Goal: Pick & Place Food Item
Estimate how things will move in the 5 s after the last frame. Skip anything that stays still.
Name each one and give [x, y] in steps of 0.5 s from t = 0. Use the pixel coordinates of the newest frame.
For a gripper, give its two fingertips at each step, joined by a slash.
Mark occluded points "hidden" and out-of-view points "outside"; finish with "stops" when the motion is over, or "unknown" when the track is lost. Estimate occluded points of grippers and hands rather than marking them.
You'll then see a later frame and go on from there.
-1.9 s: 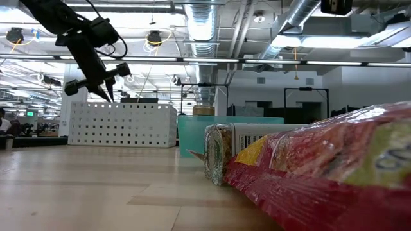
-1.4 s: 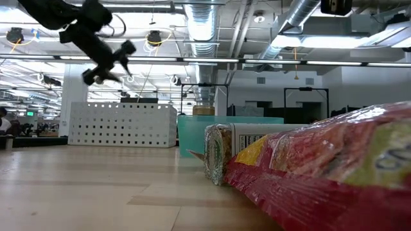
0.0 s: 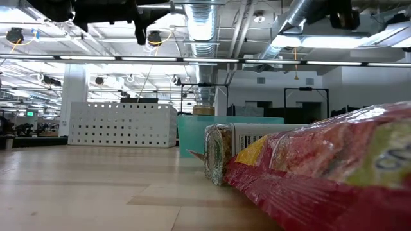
red and yellow snack packet: hidden hidden hidden hidden hidden [294, 108] [292, 80] [282, 44] [268, 18] hidden hidden
robot's left gripper: [170, 11]/[169, 1] [169, 8]/outside [170, 6]/outside [171, 9]/outside [171, 10]/[170, 0] [171, 8]/outside outside outside [242, 15]/outside outside outside
robot's right gripper: [306, 20]/[307, 23] [308, 49]/[303, 58] [307, 105]/[297, 106] [302, 124]/[297, 125] [307, 145]/[305, 145] [300, 117]/[300, 117] [301, 60]/[301, 60] [282, 29]/[282, 29] [271, 8]/[271, 8] outside outside

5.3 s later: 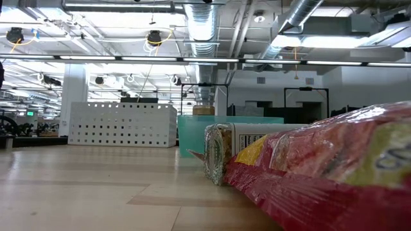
red and yellow snack packet: hidden [228, 1] [182, 31] [159, 67] [146, 95] [123, 103] [118, 110] hidden hidden [154, 114] hidden
robot's left gripper: outside outside [180, 20]/[180, 20] [162, 58]/[162, 58] [153, 86]/[152, 86] [122, 96]/[121, 96] [110, 103]/[110, 103] [123, 107]/[123, 107] [141, 111]/[141, 111] [157, 107]/[157, 107] [159, 118]/[163, 118]

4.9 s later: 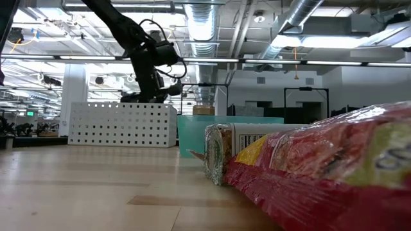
robot's left gripper: [158, 119]/[160, 119] [159, 102]/[169, 99] [162, 104]/[164, 104] [154, 117]/[154, 117] [158, 110]/[158, 110] [158, 125]/[158, 125] [159, 105]/[160, 105] [183, 35]/[183, 35] outside outside outside
robot's right gripper: outside outside outside outside outside outside outside outside outside [316, 35]/[323, 46] [323, 71]/[354, 78]

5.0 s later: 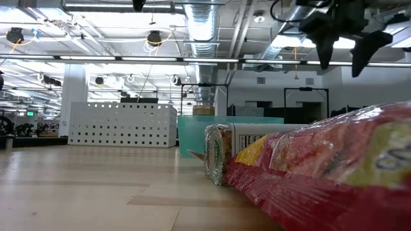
small red-labelled food container: hidden hidden hidden hidden hidden hidden hidden hidden [247, 9] [240, 17] [238, 17]
robot's left gripper: outside outside outside outside outside outside outside outside [232, 20]/outside [231, 29]/outside [232, 29]/outside
robot's right gripper: [323, 71]/[354, 78] [323, 96]/[360, 93] [330, 118]/[379, 120] [320, 137]/[367, 139] [316, 155]/[366, 161] [325, 154]/[361, 158] [273, 52]/[292, 69] outside/[259, 16] [231, 2]/[244, 21] [221, 12]/[234, 32] [220, 9]/[232, 29]

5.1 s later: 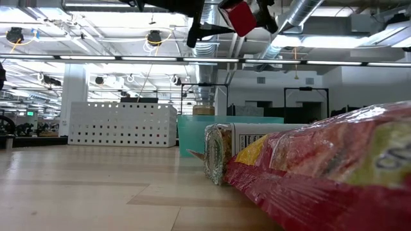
small red-labelled food container: [238, 16] [249, 1] hidden hidden hidden hidden hidden hidden hidden hidden hidden
robot's left gripper: [231, 31]/[241, 2] [221, 26]/[229, 1] outside outside outside outside outside outside outside outside outside
robot's right gripper: [220, 8]/[232, 29] outside/[235, 11] outside outside outside outside outside outside outside outside outside

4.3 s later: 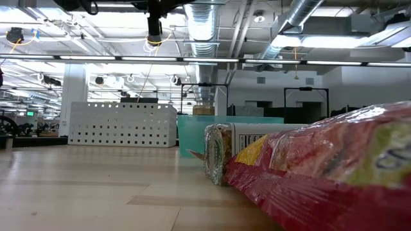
small red-labelled food container: hidden hidden hidden hidden hidden [238, 32] [241, 76] [240, 108] [242, 121] [240, 122] [241, 129]
robot's left gripper: outside outside outside outside [183, 2]/outside outside outside outside outside outside outside
robot's right gripper: outside outside outside outside outside [243, 19]/[243, 32] [227, 57]/[228, 65] [233, 99]/[234, 101] [238, 110]/[237, 109] [236, 113]/[236, 112] [238, 122]/[238, 121]

